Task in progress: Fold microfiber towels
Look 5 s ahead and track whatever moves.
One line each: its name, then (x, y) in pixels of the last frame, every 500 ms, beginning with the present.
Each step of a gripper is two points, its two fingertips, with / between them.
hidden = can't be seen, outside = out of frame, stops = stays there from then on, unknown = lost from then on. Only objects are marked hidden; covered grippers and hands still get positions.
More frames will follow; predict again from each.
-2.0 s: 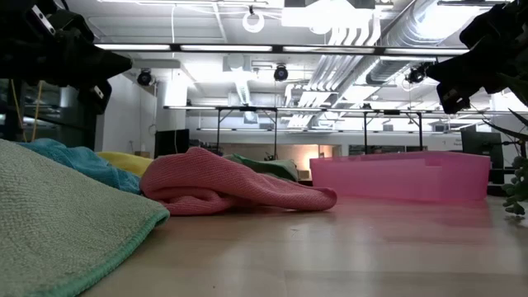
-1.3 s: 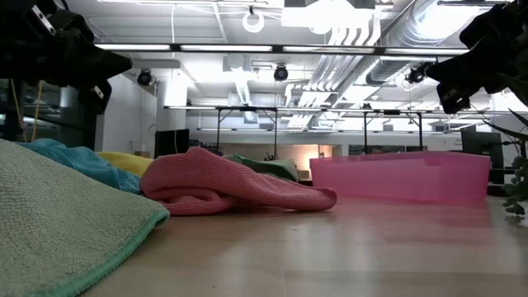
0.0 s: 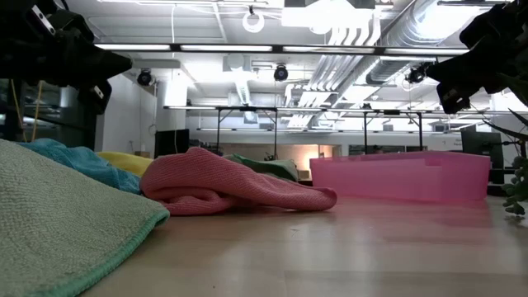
light green towel with white tag: (257, 172) (257, 172) (257, 172) (257, 172) (257, 172) (257, 172) (257, 172) (257, 172) (257, 169) (245, 136) (234, 124)
robot's left gripper: (131, 65)/(131, 65) (132, 64)/(132, 64) (142, 23)/(142, 23) (194, 45)/(194, 45) (215, 73)/(215, 73) (236, 96)/(236, 96) (251, 140)/(252, 146) (258, 149)/(257, 159) (252, 146)/(252, 147) (253, 33)/(253, 33) (224, 17)/(224, 17)
robot's right gripper: (427, 74)/(427, 74) (427, 74)/(427, 74) (427, 74)/(427, 74) (426, 69)/(426, 69) (405, 56)/(405, 56) (383, 54)/(383, 54) (368, 43)/(369, 53) (367, 42)/(370, 53) (367, 42)/(370, 54) (359, 38)/(362, 50) (332, 58)/(335, 69)

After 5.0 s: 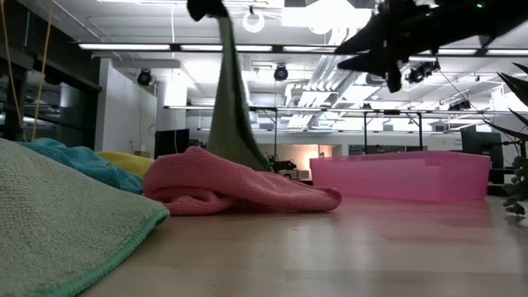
light green towel with white tag: (234, 124) (217, 129) (198, 142) (198, 143) (198, 143) (232, 125) (237, 105) (231, 105) (226, 115) (221, 131) (224, 142)
robot's left gripper: (224, 17)/(224, 17) (199, 38)/(199, 38) (183, 67)/(183, 67) (183, 67)/(183, 67) (183, 66)/(183, 66) (189, 32)/(189, 32) (179, 24)/(179, 24) (171, 16)/(171, 16) (151, 39)/(151, 39) (73, 56)/(73, 56) (64, 61)/(64, 61)
robot's right gripper: (332, 58)/(335, 69) (293, 127)/(297, 132) (268, 176)/(273, 175) (271, 189)/(275, 185) (276, 189)/(277, 188) (291, 82)/(291, 82) (295, 35)/(295, 35) (295, 26)/(295, 26) (299, 61)/(299, 61) (319, 78)/(319, 78) (316, 84)/(316, 84)

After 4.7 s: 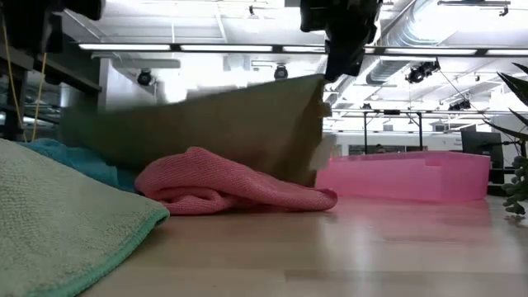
light green towel with white tag: (219, 138) (227, 145) stops
robot's left gripper: (30, 51)/(30, 51) (81, 63)/(81, 62) (110, 104)/(98, 98) (94, 142)/(74, 144) (96, 158)/(81, 165) (101, 144)/(87, 152) (82, 130)/(62, 132) (65, 143)/(39, 142) (63, 152)/(34, 156) (61, 153)/(52, 155) (82, 88)/(82, 88)
robot's right gripper: (330, 80)/(330, 80) (315, 86)/(315, 86) (315, 85)/(315, 85) (313, 84)/(313, 84) (312, 84)/(312, 84) (312, 85)/(312, 85) (312, 85)/(312, 85) (312, 85)/(312, 85) (312, 85)/(312, 85) (312, 86)/(312, 86) (313, 79)/(313, 79)

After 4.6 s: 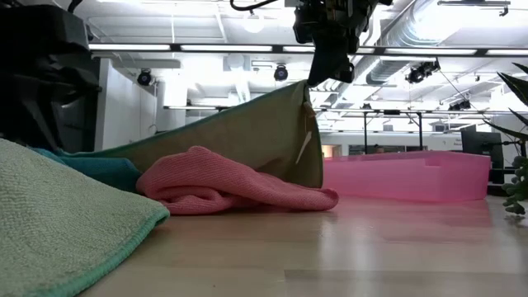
light green towel with white tag: (225, 145) (224, 146) (223, 148) (224, 152) (227, 159) (229, 158) (228, 163) (226, 169) (224, 176) stops
robot's left gripper: (55, 155)/(52, 155) (98, 70)/(98, 70) (137, 81)/(137, 81) (159, 104)/(159, 104) (161, 109)/(161, 109) (158, 124)/(158, 124) (155, 123)/(155, 124) (155, 127)/(156, 128) (154, 119)/(157, 124) (120, 127)/(123, 128) (115, 149)/(115, 149)
robot's right gripper: (312, 86)/(312, 86) (312, 79)/(312, 79) (307, 87)/(307, 87) (313, 104)/(313, 104) (306, 119)/(306, 119) (310, 124)/(310, 124) (307, 133)/(307, 133) (310, 140)/(310, 140) (306, 130)/(317, 132) (315, 119)/(325, 124) (302, 116)/(312, 124)

